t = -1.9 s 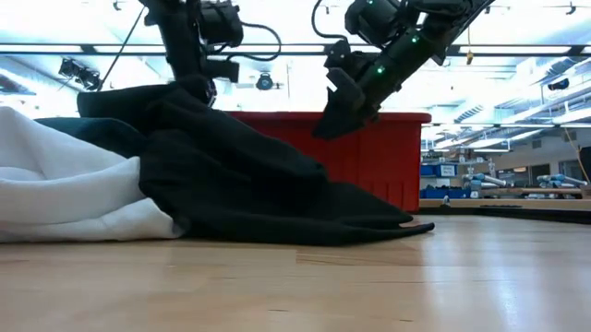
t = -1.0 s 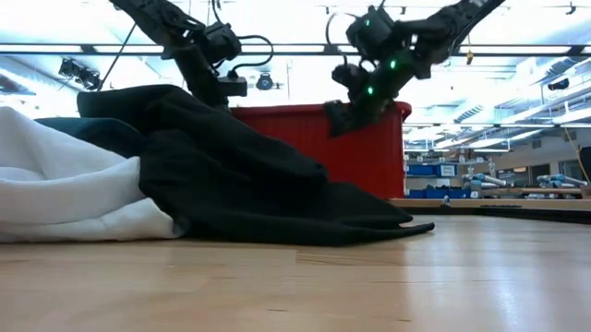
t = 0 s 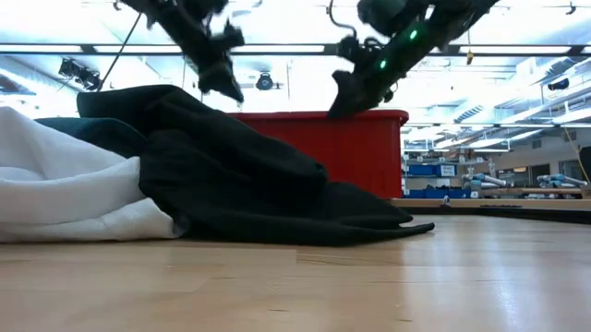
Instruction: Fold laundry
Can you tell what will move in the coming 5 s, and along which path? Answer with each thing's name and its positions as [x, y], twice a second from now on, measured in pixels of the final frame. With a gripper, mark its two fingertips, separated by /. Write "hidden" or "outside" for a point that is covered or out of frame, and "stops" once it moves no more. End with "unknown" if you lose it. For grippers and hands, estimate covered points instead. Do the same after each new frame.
black shirt: [238, 177] [238, 177] [240, 177] [245, 174] [228, 147] [224, 136] [239, 137] [232, 136] [226, 134] [168, 136] [160, 164]
robot's left gripper: [242, 100]/[243, 105] [214, 111]/[208, 109] [198, 106]/[179, 102] [209, 99]/[207, 100] outside outside outside outside outside outside outside
robot's right gripper: [327, 120]/[337, 119] [331, 84]/[337, 92] [333, 66]/[340, 78] [338, 63]/[343, 75] [347, 65]/[347, 79] [304, 105]/[307, 106] [280, 46]/[280, 62] [325, 60]/[324, 61] outside [300, 64]/[298, 88] [187, 119]/[209, 130]

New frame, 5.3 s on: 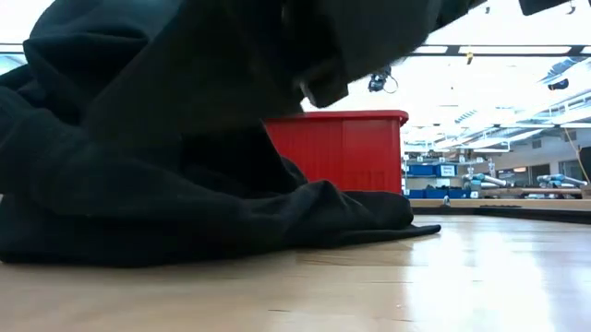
black shirt: [161, 164] [203, 143] [245, 122] [321, 136] [397, 150] [399, 148] [353, 119] [327, 113] [313, 132] [331, 189] [345, 217]
robot's left gripper: outside outside outside [163, 26]/[131, 29] [228, 118]/[206, 148] [240, 158]/[225, 184] [176, 96]/[175, 96] outside outside [57, 98]/[50, 95] [174, 135]/[118, 110]
robot's right gripper: [117, 137]/[163, 130] [208, 265]/[215, 255] [337, 36]/[338, 37] [453, 0]/[453, 1] [442, 10]/[443, 11] [436, 3]/[437, 4] outside outside outside outside outside

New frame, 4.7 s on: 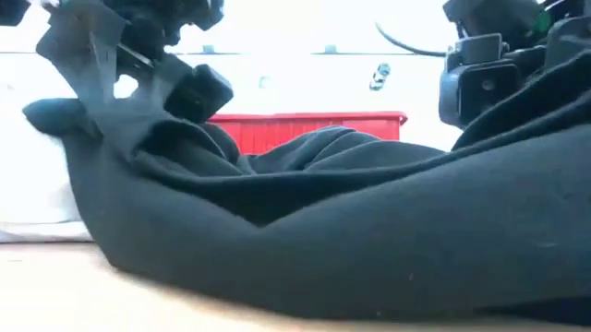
black shirt: [346, 218] [345, 217] [344, 216] [344, 216] [338, 215] [337, 212] [358, 188] [365, 169] [357, 167] stops
robot's left gripper: [137, 131]/[105, 117] [184, 106]/[130, 83] [149, 74]/[86, 81] [83, 89]/[14, 98] [97, 116]/[50, 135] [67, 134]/[64, 135] [133, 38]/[133, 38] [159, 4]/[159, 4] [159, 28]/[159, 28] [146, 45]/[146, 45] [145, 45]/[144, 45]
robot's right gripper: outside outside [455, 62]/[455, 93] [402, 64]/[407, 79] [386, 54]/[390, 69] [385, 47]/[388, 64] outside/[378, 6] outside outside outside/[503, 83] outside

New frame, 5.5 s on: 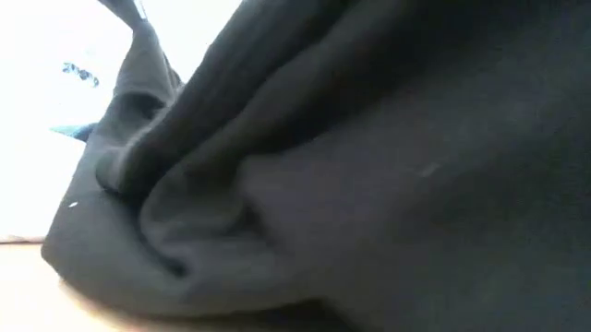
black shirt: [358, 168] [333, 101] [307, 70] [294, 68] [281, 76] [285, 86] [305, 95] [329, 103] [334, 85] [337, 87] [341, 87]
robot's left gripper: [150, 41]/[150, 41] outside outside outside outside outside outside outside outside outside outside

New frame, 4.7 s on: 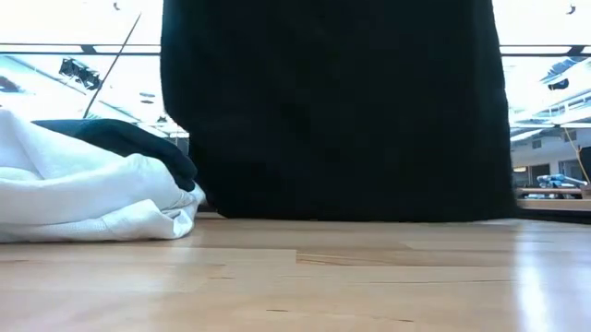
black shirt: [337, 92] [343, 83] [350, 74] [344, 58] [320, 29] [295, 0] [347, 37] [293, 83] [295, 93] [301, 103] [298, 139]

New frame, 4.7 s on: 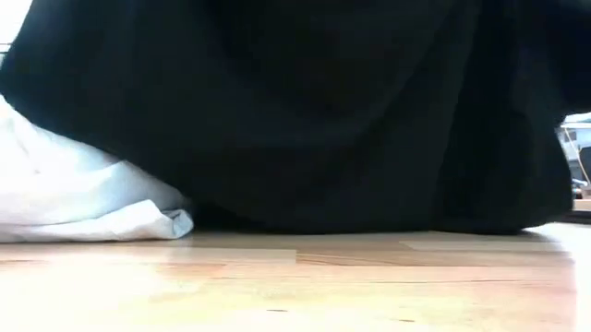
black shirt: [305, 107] [293, 160] [276, 222] [272, 234] [272, 233] [272, 233] [272, 233] [272, 233] [272, 233] [268, 229] [255, 219]
robot's left gripper: outside outside outside outside outside [98, 87]/[48, 43] [125, 98]/[113, 90] [154, 126]/[153, 123] [148, 160]/[139, 162] [153, 141]/[152, 141] outside
robot's right gripper: outside outside outside outside outside outside/[361, 34] [371, 56]/[373, 84] [379, 49]/[377, 79] [379, 48]/[377, 78] [380, 49]/[377, 79] outside/[312, 17]

